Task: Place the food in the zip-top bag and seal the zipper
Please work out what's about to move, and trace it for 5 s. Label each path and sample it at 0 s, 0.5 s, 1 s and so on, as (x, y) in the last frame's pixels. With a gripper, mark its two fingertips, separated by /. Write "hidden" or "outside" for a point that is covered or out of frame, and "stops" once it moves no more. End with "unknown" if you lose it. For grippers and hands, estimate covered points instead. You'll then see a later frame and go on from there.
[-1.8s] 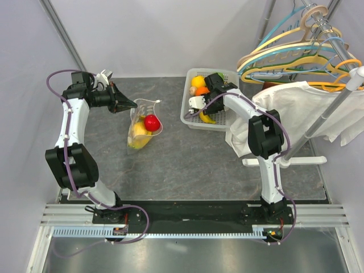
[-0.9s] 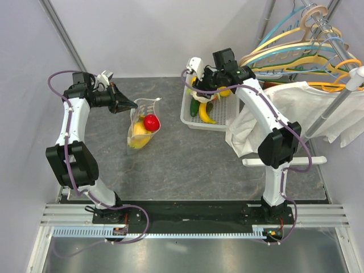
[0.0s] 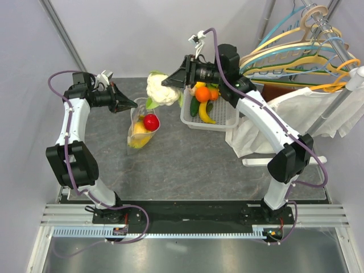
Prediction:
clear zip-top bag: (143, 124) (144, 124) (142, 124) (145, 126) (142, 124) (140, 124) (141, 124) (147, 125) (153, 126) (156, 133) (156, 131)
white cauliflower: (163, 90) (149, 104) (144, 114) (151, 127) (147, 131) (143, 132) (144, 132) (148, 131) (151, 131) (155, 141) (157, 140)
red apple: (151, 122) (151, 122) (151, 122) hidden (149, 122) (151, 122) (152, 121) (159, 120) (167, 120) (167, 131) (166, 129)
yellow banana bunch: (140, 134) (140, 134) (140, 133) (138, 131) (136, 128) (137, 125) (139, 126) (151, 129) (163, 132) (164, 145) (164, 142)
robot's left gripper: (137, 105)/(137, 105) (136, 103)/(136, 103) (136, 103)/(136, 103) (136, 103)/(136, 103) (136, 103)/(136, 103) (136, 103)/(136, 103) (136, 103)/(136, 103) (137, 105)/(137, 105) (131, 97)/(131, 97) (145, 120)/(145, 120) (142, 116)/(146, 116)
robot's right gripper: (162, 83)/(166, 81) (148, 97)/(155, 97) (141, 105)/(150, 107) (140, 104)/(158, 109) (154, 111)/(170, 105) (158, 139)/(168, 131) (156, 138)/(163, 133) (157, 134)/(157, 134) (149, 107)/(149, 107) (153, 119)/(153, 119) (158, 118)/(158, 118)

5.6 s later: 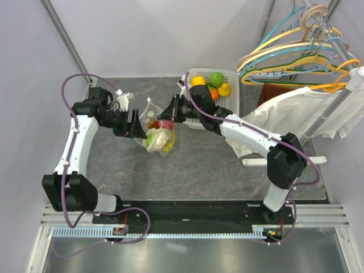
clear zip-top bag: (156, 130) (157, 131) (158, 133) (159, 136) (158, 135) (160, 136) (163, 136) (163, 136) (163, 137) (163, 142) (162, 139)
white cauliflower: (159, 139) (157, 141) (156, 140) (154, 140) (155, 139) (159, 142) (164, 143) (164, 143) (165, 142) (166, 139) (162, 135)
red apple: (165, 126) (166, 128) (167, 132) (168, 136) (168, 136) (168, 133) (169, 129) (169, 130) (170, 132) (176, 154) (174, 150)
yellow banana bunch: (163, 138) (162, 136) (160, 133) (158, 129) (156, 128) (154, 130) (152, 131) (152, 131) (153, 134) (158, 157) (155, 154)
robot's left gripper: (136, 136)/(146, 137) (142, 121)/(142, 121) (153, 124)/(153, 124) (154, 123)/(154, 123) (153, 117)/(153, 117) (134, 121)/(140, 127) (151, 157)/(154, 171) (165, 147)/(167, 159) (169, 150)/(169, 150) (151, 122)/(151, 122) (135, 132)/(135, 132)
robot's right gripper: (159, 118)/(159, 118) (160, 125)/(161, 125) (172, 120)/(180, 110) (174, 122)/(181, 106) (169, 126)/(173, 116) (169, 117)/(169, 117) (169, 118)/(169, 118) (170, 118)/(170, 118) (170, 119)/(170, 119) (176, 116)/(176, 116) (182, 114)/(182, 114)

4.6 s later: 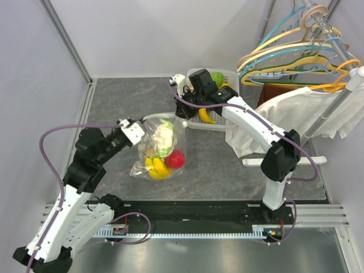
clear zip-top bag: (161, 147) (162, 138) (162, 132) (158, 136) (155, 139) (154, 139) (153, 139) (152, 139) (159, 142) (173, 151) (175, 155)
white cauliflower: (163, 138) (161, 134) (159, 133) (156, 138) (152, 140) (150, 140) (149, 140) (149, 140) (155, 143) (165, 153) (165, 157)
red apple: (175, 159) (174, 148) (172, 141) (170, 147) (166, 150) (164, 151) (164, 151) (164, 151) (172, 153) (184, 162) (186, 163)
yellow banana bunch: (156, 167) (154, 151) (154, 140) (157, 139) (159, 137) (159, 134) (159, 134) (158, 134) (165, 142) (180, 160) (180, 162)
robot's left gripper: (146, 118)/(146, 118) (135, 132)/(135, 132) (135, 126)/(135, 126) (133, 128)/(133, 128) (131, 126)/(131, 126) (131, 126)/(131, 126) (131, 127)/(131, 127) (130, 127)/(130, 127) (126, 126)/(133, 130) (137, 119)/(141, 133) (171, 136)/(171, 147)
robot's right gripper: (177, 116)/(177, 116) (182, 115)/(182, 115) (183, 115)/(183, 114) (182, 117)/(190, 104) (193, 133)/(199, 116) (179, 148)/(184, 130) (171, 161)/(173, 144) (169, 149)/(171, 140) (173, 138)/(173, 138) (172, 136)/(172, 136) (174, 139)/(174, 139)

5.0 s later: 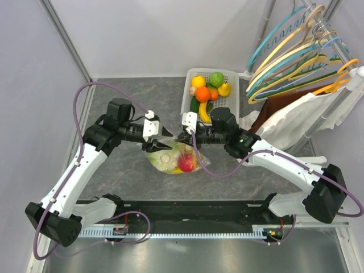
robot's left gripper: (173, 136)/(172, 147) (173, 131)/(174, 143) (176, 135)/(176, 141) (176, 135)/(176, 142) (176, 141)/(176, 141) (172, 140)/(172, 140) (164, 139)/(164, 139) (154, 138)/(154, 138) (140, 138)/(140, 138) (136, 140)/(136, 140) (138, 132)/(141, 143)
robot's right gripper: (175, 140)/(175, 140) (176, 141)/(176, 141) (176, 141)/(176, 141) (177, 142)/(177, 142) (177, 143)/(177, 143) (179, 144)/(179, 144) (181, 143)/(181, 143) (184, 142)/(184, 142) stops

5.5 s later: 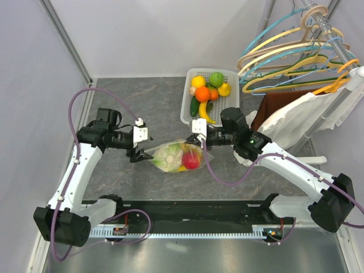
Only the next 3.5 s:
clear zip-top bag: (177, 156) (173, 154) (155, 141) (148, 114) (150, 129) (155, 149) stops
white cauliflower: (168, 158) (164, 155) (146, 140) (143, 118) (144, 132) (147, 153) stops
red apple: (191, 160) (186, 159) (166, 150) (164, 121) (165, 132) (168, 147) stops
yellow banana bunch: (184, 159) (179, 158) (157, 148) (151, 125) (153, 129) (156, 136) stops
robot's left gripper: (153, 140)/(153, 157) (160, 150)/(160, 150) (145, 128)/(145, 128) (137, 103)/(137, 103) (143, 122)/(143, 122) (145, 162)/(147, 170) (141, 133)/(149, 151) (137, 120)/(152, 130)
robot's right gripper: (184, 141)/(184, 141) (184, 142)/(184, 142) (184, 152)/(184, 129) (184, 150)/(185, 127) (184, 149)/(186, 126) (185, 149)/(188, 127) (186, 148)/(190, 126) (190, 143)/(197, 122)

